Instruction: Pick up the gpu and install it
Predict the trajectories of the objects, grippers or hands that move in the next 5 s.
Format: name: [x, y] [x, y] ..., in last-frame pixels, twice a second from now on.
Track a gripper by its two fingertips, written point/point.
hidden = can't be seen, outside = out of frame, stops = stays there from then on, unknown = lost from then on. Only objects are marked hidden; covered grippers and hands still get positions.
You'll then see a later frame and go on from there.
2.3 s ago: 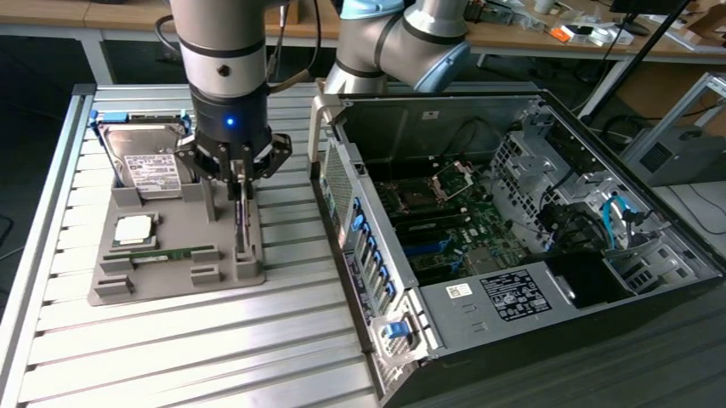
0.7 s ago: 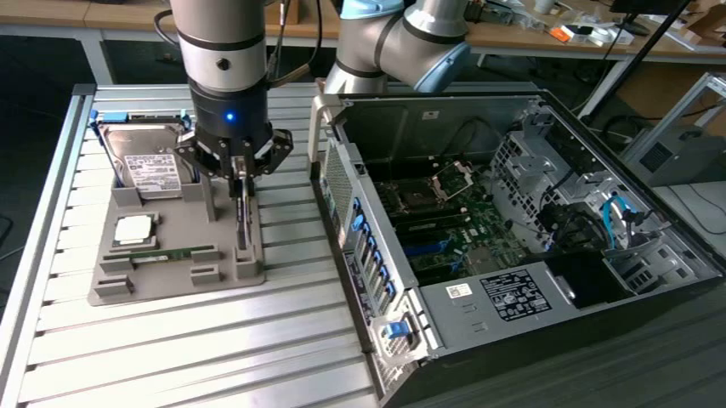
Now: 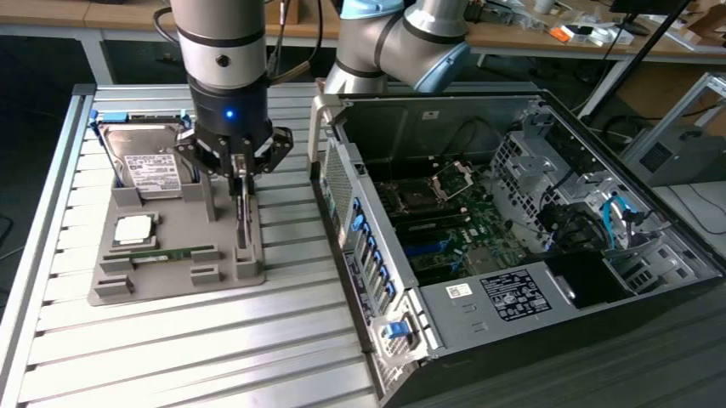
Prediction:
graphics card: [242, 201] [242, 199] [242, 197] [241, 194] [241, 191] [241, 188] [240, 185] [240, 180] [240, 175] stops
gripper: [248, 189]/[234, 189] [248, 187]/[234, 188] [248, 186]/[234, 186] [247, 184]/[234, 185] [247, 183]/[234, 183] [247, 181]/[234, 182] [247, 173]/[233, 174] [246, 166]/[232, 167] [246, 164]/[232, 164] stops

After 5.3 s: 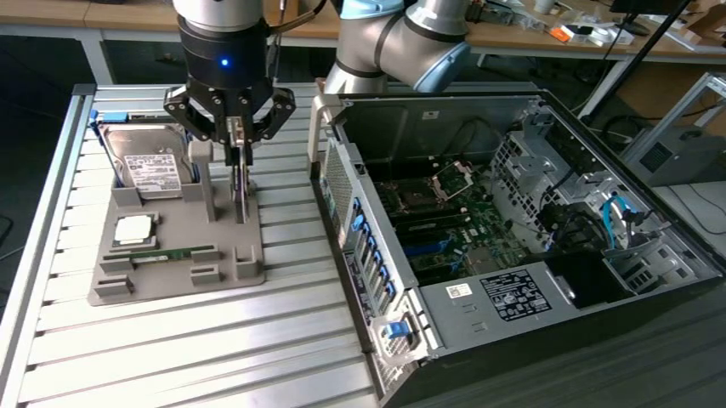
graphics card: [239, 169] [239, 167] [239, 165] [239, 164] [239, 162] [238, 160] [238, 158] [238, 157] stops
gripper: [246, 159]/[231, 159] [246, 157]/[231, 158] [246, 155]/[231, 156] [246, 154]/[231, 154] [246, 152]/[231, 152] [245, 150]/[231, 150] [245, 148]/[231, 149] [245, 146]/[230, 147] stops

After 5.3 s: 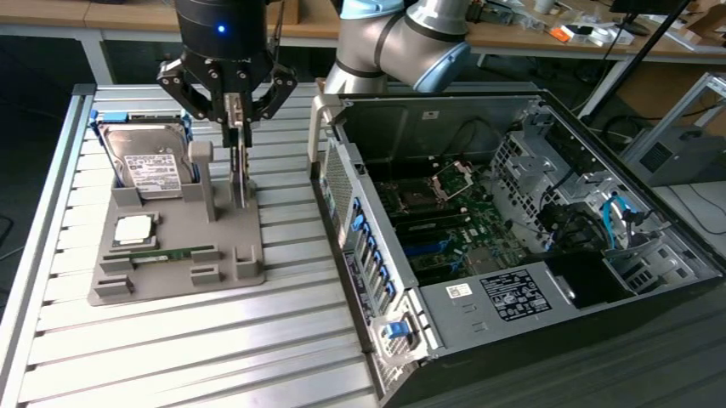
graphics card: [238, 151] [238, 149] [237, 147] [237, 145] [237, 143] [237, 140] [237, 138] [237, 136] stops
gripper: [245, 140]/[230, 141] [245, 138]/[229, 139] [245, 137]/[229, 137] [244, 135]/[229, 135] [244, 133]/[229, 133] [244, 131]/[229, 131] [244, 129]/[229, 129] [244, 127]/[228, 127] stops

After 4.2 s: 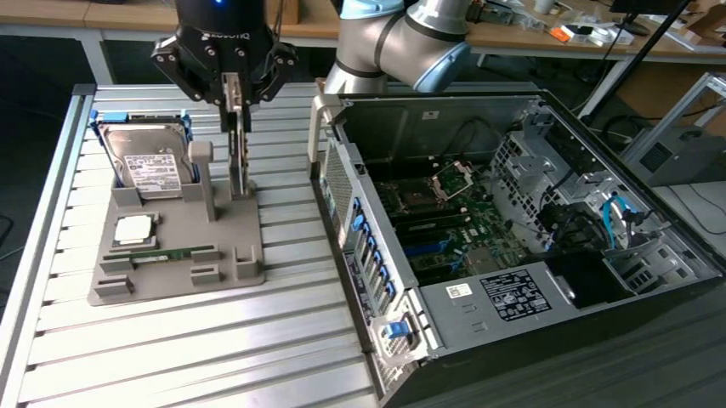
graphics card: [236, 134] [236, 132] [236, 131] [236, 130] [236, 128] [236, 126] [236, 125] [236, 123] stops
gripper: [244, 125]/[228, 125] [244, 123]/[228, 123] [244, 121]/[228, 121] [244, 120]/[228, 120] [244, 119]/[228, 119] [243, 117]/[227, 117] [243, 115]/[227, 115] [243, 113]/[227, 113] stops

